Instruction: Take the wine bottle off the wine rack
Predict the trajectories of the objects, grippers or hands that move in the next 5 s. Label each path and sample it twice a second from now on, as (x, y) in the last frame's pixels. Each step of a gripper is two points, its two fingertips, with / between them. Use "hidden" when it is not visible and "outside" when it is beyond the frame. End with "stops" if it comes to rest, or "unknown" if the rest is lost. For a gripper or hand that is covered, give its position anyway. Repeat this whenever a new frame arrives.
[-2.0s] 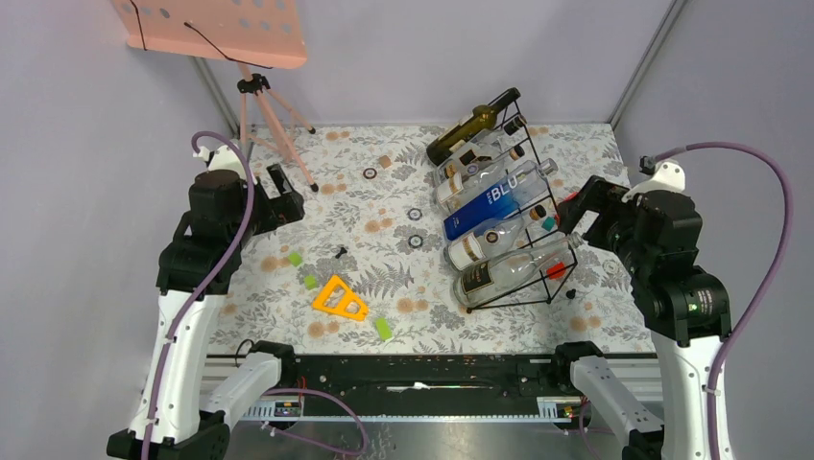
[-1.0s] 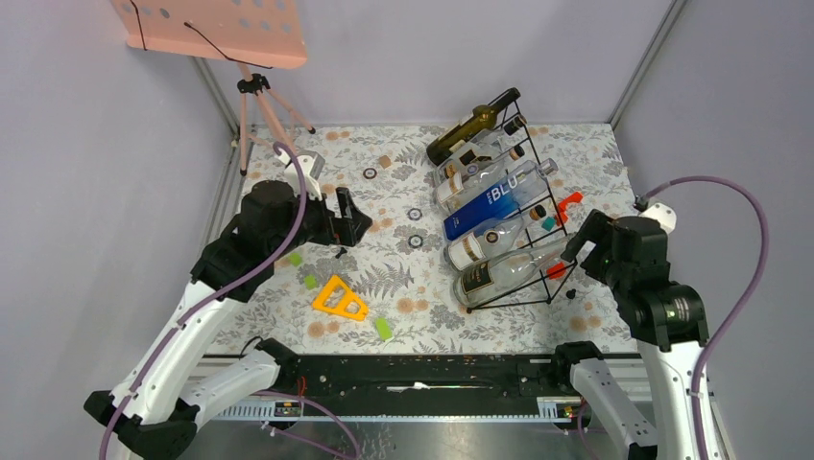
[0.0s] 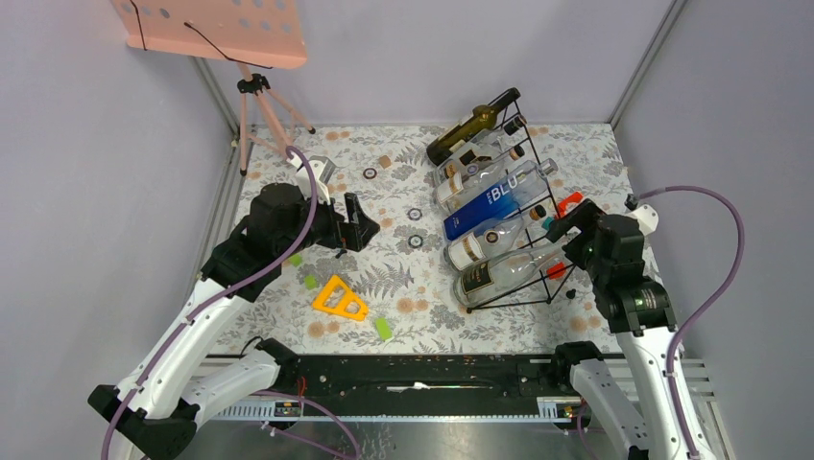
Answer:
clear bottle with black label: (509, 272) (509, 272) (509, 272) (506, 272) (501, 269) (496, 268) (495, 268) (493, 268) (490, 268) (482, 270) (475, 272)
robot's left gripper: (344, 218)/(379, 226) (345, 218)/(379, 226) (346, 219)/(380, 225) (348, 219)/(382, 225) (358, 225)/(390, 236) (391, 233)/(418, 253) (445, 226)/(464, 257) (494, 224)/(507, 260) (525, 220)/(536, 257) (532, 242)/(535, 255) (514, 232)/(521, 245)
robot's right gripper: (553, 222)/(582, 246) (555, 221)/(577, 242) (565, 227)/(575, 237) (560, 225)/(572, 233) (544, 218)/(556, 222) (531, 220)/(543, 222) (526, 218)/(538, 218) (523, 219)/(534, 219) (519, 221)/(530, 221) (515, 223)/(526, 223) (518, 209)/(548, 208)

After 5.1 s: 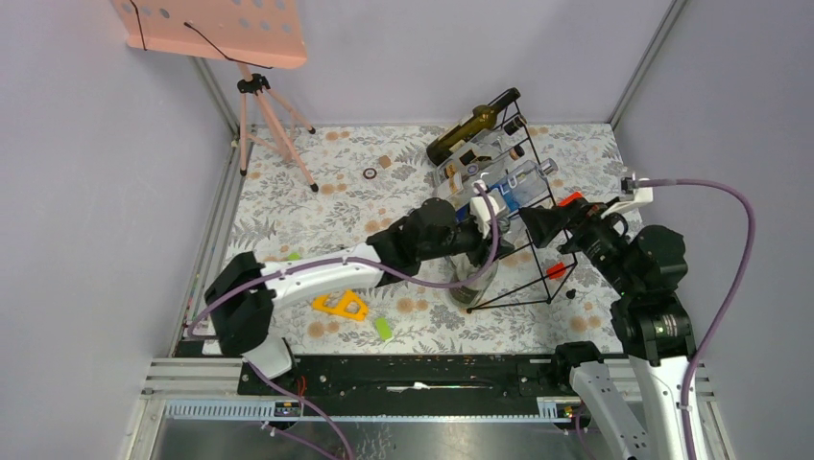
clear bottle with black label: (473, 272) (443, 272) (381, 245) (325, 207) (296, 196) (292, 206) stops
robot's left gripper: (506, 233)/(514, 246) (454, 239)/(463, 249) (376, 192)/(389, 196) (299, 162)/(313, 161) (274, 155)/(288, 152) (261, 157)/(293, 149) (235, 149)/(275, 131) (296, 124)/(343, 120) (410, 198)/(445, 219) (403, 230)/(434, 250) (398, 233)/(430, 252)
robot's right gripper: (521, 207)/(552, 206) (534, 204)/(566, 203) (527, 205)/(557, 208) (522, 208)/(552, 213) (520, 216)/(550, 221) (520, 220)/(550, 225) (524, 222)/(556, 229) (531, 218)/(564, 231) (531, 214)/(557, 229) (532, 207)/(552, 225) (532, 203)/(548, 220)

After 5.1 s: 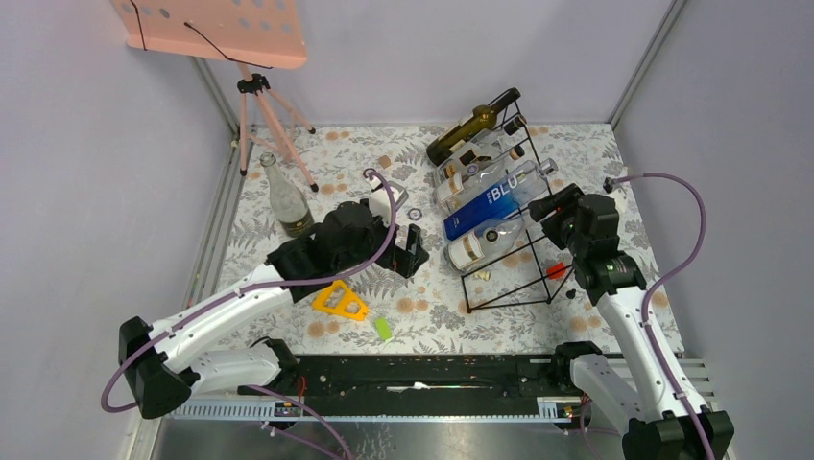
clear bottle with white label: (488, 241) (488, 241) (487, 241) (485, 243) (483, 244) (480, 244) (477, 245) (473, 246) (470, 247) (461, 249) (450, 251)
robot's left gripper: (396, 236)/(428, 255) (395, 236)/(426, 255) (391, 236)/(423, 254) (407, 227)/(435, 252) (442, 222)/(465, 253) (463, 212)/(484, 245) (489, 216)/(506, 251) (499, 216)/(509, 240) (504, 224)/(510, 239) (489, 219)/(496, 232) (463, 221)/(472, 232)
robot's right gripper: (532, 203)/(547, 220) (525, 202)/(538, 216) (526, 206)/(535, 214) (515, 211)/(525, 216) (508, 216)/(520, 219) (503, 218)/(515, 221) (498, 220)/(510, 221) (495, 219)/(507, 219) (496, 220)/(508, 220) (500, 195)/(531, 196) (506, 203)/(537, 205)

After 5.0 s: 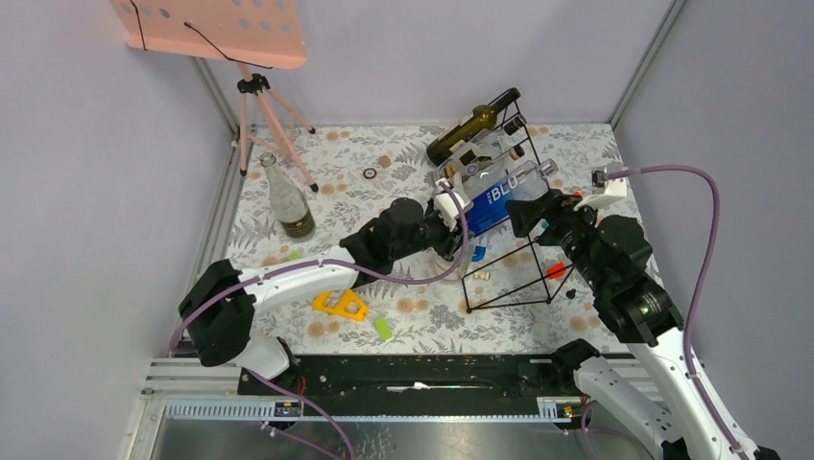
clear bottle with white label: (452, 250) (432, 247) (390, 217) (354, 201) (338, 195) (327, 191) stops
robot's left gripper: (466, 221)/(474, 232) (439, 216)/(448, 225) (392, 183)/(403, 190) (341, 159)/(354, 162) (318, 156)/(331, 156) (301, 141)/(336, 141) (310, 112)/(351, 113) (381, 168)/(417, 177) (381, 233)/(414, 246) (379, 238)/(412, 250) (380, 240)/(412, 253)
robot's right gripper: (507, 201)/(538, 203) (503, 210)/(533, 213) (501, 217)/(532, 220) (501, 223)/(531, 226) (500, 226)/(531, 229) (499, 229)/(529, 232) (502, 227)/(534, 230) (506, 210)/(542, 218) (526, 169)/(560, 187) (537, 155)/(567, 175) (537, 157)/(555, 176)

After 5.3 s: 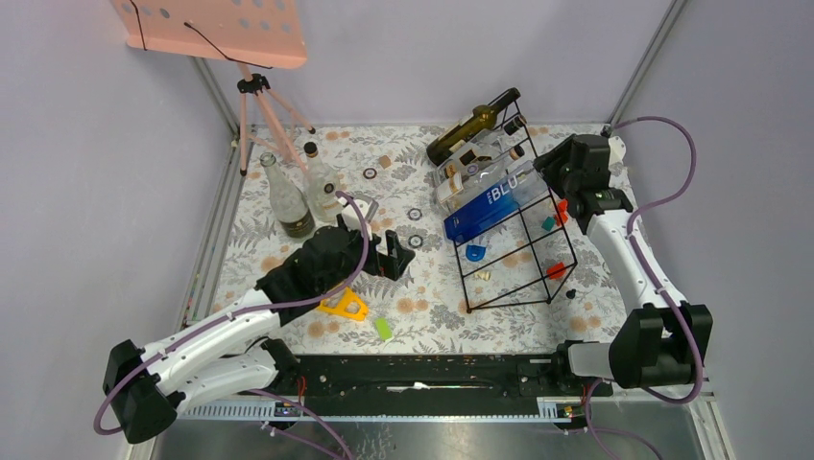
blue BLU bottle: (496, 205) (496, 205) (497, 207) (493, 208) (487, 208) (481, 211) (473, 216) (455, 219) (414, 218) (375, 203) (353, 204)
robot's left gripper: (382, 239)/(414, 252) (413, 222)/(442, 244) (465, 188)/(488, 220) (492, 181)/(513, 215) (495, 170)/(516, 204) (494, 173)/(513, 201) (496, 177)/(511, 197) (461, 180)/(479, 195) (425, 178)/(446, 190) (362, 164)/(386, 167) (336, 167)/(361, 167)
robot's right gripper: (538, 159)/(551, 175) (538, 160)/(548, 170) (538, 161)/(550, 170) (522, 163)/(535, 170) (514, 161)/(527, 167) (507, 162)/(520, 166) (505, 160)/(518, 164) (498, 153)/(527, 160) (506, 151)/(535, 156) (501, 168)/(530, 175) (500, 174)/(528, 180)

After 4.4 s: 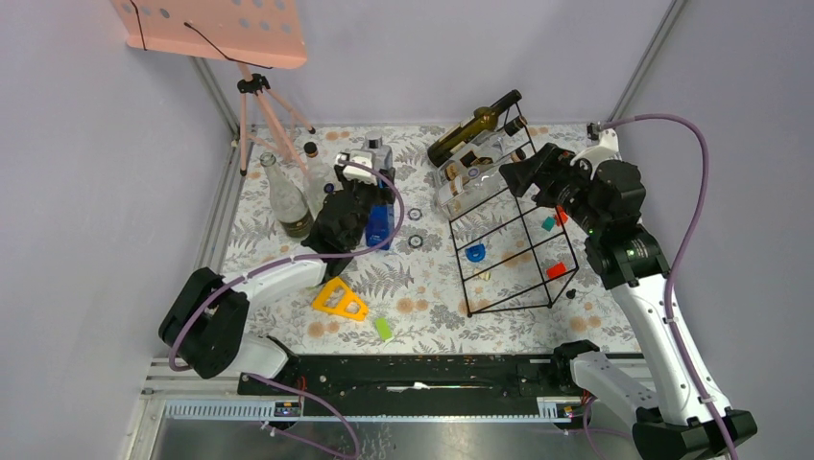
blue BLU bottle: (379, 203) (357, 204) (335, 205) (319, 207) (315, 206) stops
robot's left gripper: (368, 163)/(393, 167) (340, 165)/(364, 165) (315, 175)/(340, 171) (290, 180)/(314, 172) (291, 177)/(316, 171) (289, 177)/(321, 169) (285, 171)/(325, 161) (274, 168)/(316, 157) (263, 144)/(307, 133) (370, 166)/(409, 181) (399, 210)/(433, 230)
robot's right gripper: (501, 167)/(530, 173) (500, 173)/(529, 179) (497, 176)/(525, 182) (494, 179)/(522, 185) (493, 179)/(521, 185) (493, 180)/(520, 186) (493, 180)/(520, 186) (492, 180)/(520, 186) (498, 181)/(526, 191) (505, 161)/(530, 177) (506, 155)/(527, 173)

